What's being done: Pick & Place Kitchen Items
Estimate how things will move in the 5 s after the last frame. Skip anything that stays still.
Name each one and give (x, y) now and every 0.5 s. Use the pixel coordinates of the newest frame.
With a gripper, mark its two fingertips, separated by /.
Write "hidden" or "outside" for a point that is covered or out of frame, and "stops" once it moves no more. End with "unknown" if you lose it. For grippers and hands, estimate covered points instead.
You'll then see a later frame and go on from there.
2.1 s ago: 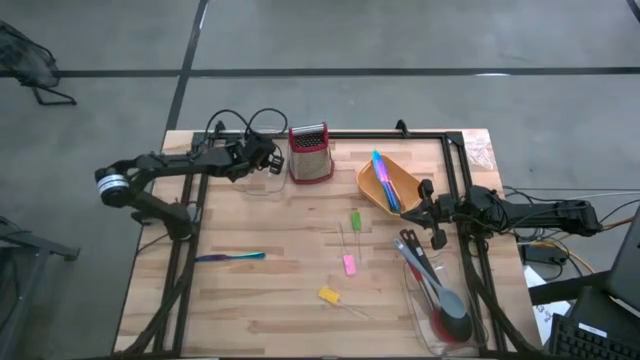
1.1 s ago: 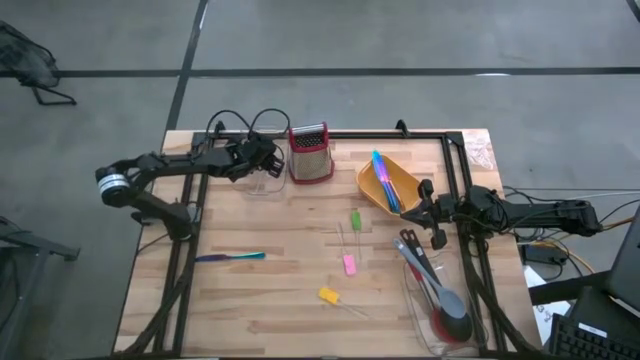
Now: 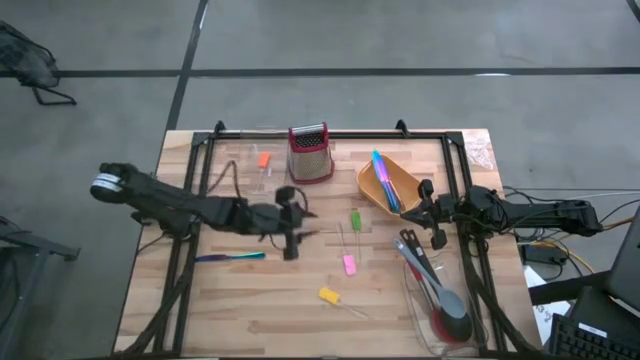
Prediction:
robot's left gripper: (316, 211)/(318, 226) (333, 261)/(331, 274) (331, 279)/(328, 292) (330, 276)/(328, 289) (329, 283)/(326, 296) (331, 292)/(328, 305) (330, 290)/(328, 303) (329, 295)/(328, 301) (326, 297)/(326, 297) (310, 270)/(310, 270) (275, 236)/(275, 236)

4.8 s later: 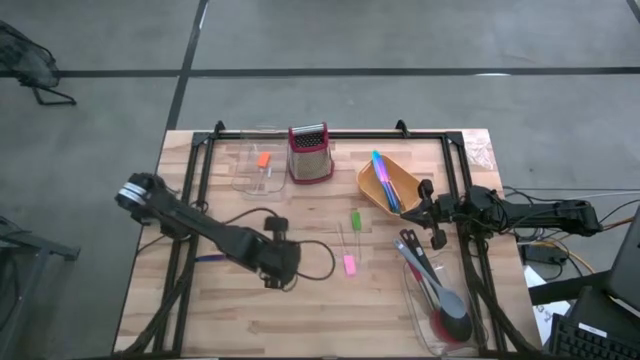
yellow silicone brush with clear handle: hidden hidden (253, 157) (256, 150) (256, 164) hidden hidden (256, 171) stops
robot's left gripper: (293, 251)/(293, 251) (254, 214)/(254, 214) (243, 175)/(243, 175) (247, 164)/(247, 164) (251, 169)/(253, 170) (259, 165)/(265, 169) (293, 183)/(297, 192) (314, 216)/(315, 226) (341, 247)/(338, 257) (349, 262)/(344, 271) (353, 261)/(347, 270)

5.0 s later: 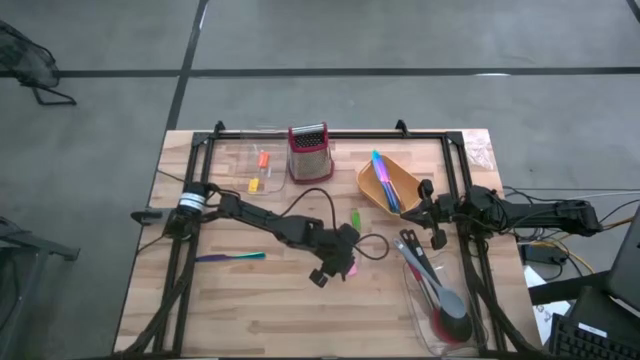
pink spatula with clear handle: (348, 255) (348, 256) hidden hidden (347, 252) (348, 252) (347, 251) (343, 247) (339, 242) hidden hidden
robot's left gripper: (353, 261)/(347, 270) (356, 258)/(347, 272) (355, 261)/(346, 273) (345, 269)/(344, 272) (339, 271)/(339, 271) (350, 253)/(345, 262) (350, 253)/(341, 268) (347, 255)/(342, 264) (340, 255)/(338, 258) (314, 226)/(314, 228) (275, 162)/(277, 164)

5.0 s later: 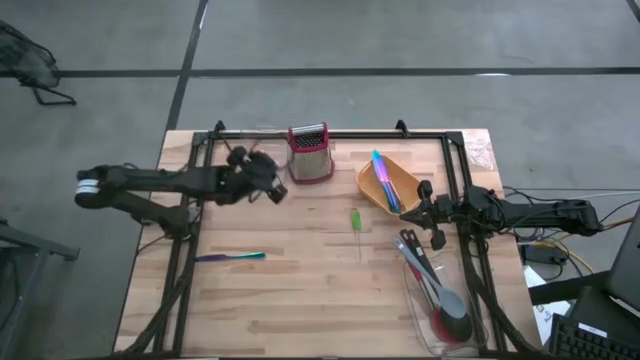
pink spatula with clear handle: hidden (263, 153) (270, 158) (277, 164) (281, 167) stops
robot's left gripper: (275, 162)/(277, 164) (262, 137)/(264, 138) (264, 139)/(266, 140) (267, 144)/(272, 147) (269, 139)/(275, 144) (302, 186)/(304, 194) (325, 211)/(323, 227) (346, 215)/(341, 228) (356, 214)/(351, 224) (360, 217)/(357, 222) (354, 223)/(354, 223)

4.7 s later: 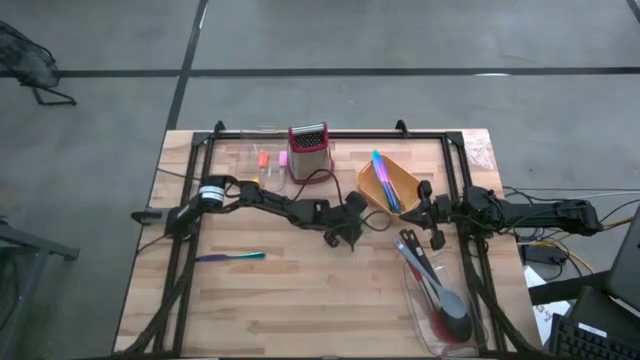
green spatula with clear handle: (357, 233) (341, 234) (331, 235) hidden (254, 162) (259, 155) (265, 164) (270, 172) stops
robot's left gripper: (360, 218)/(359, 218) (346, 228)/(346, 228) (320, 224)/(320, 224) (281, 181)/(281, 181) (247, 156)/(247, 156) (259, 163)/(259, 164) (254, 169)/(256, 169) (263, 177)/(269, 183) (264, 226)/(266, 232) (261, 249)/(261, 249) (258, 253)/(258, 253)

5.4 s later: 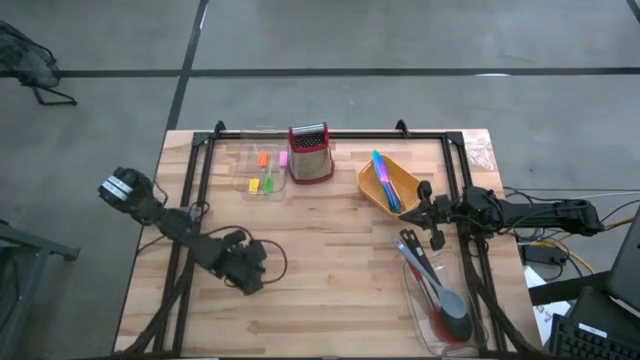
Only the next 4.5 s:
iridescent blue knife: hidden hidden (231, 289) (231, 287) (238, 297) (237, 305) (237, 313) (235, 320) (231, 323) (228, 327)
robot's left gripper: (259, 266)/(259, 267) (261, 294)/(261, 294) (247, 304)/(247, 304) (227, 283)/(228, 283) (233, 288)/(233, 288) (242, 301)/(242, 301) (256, 321)/(256, 321) (259, 337)/(259, 337) (251, 349)/(251, 349) outside

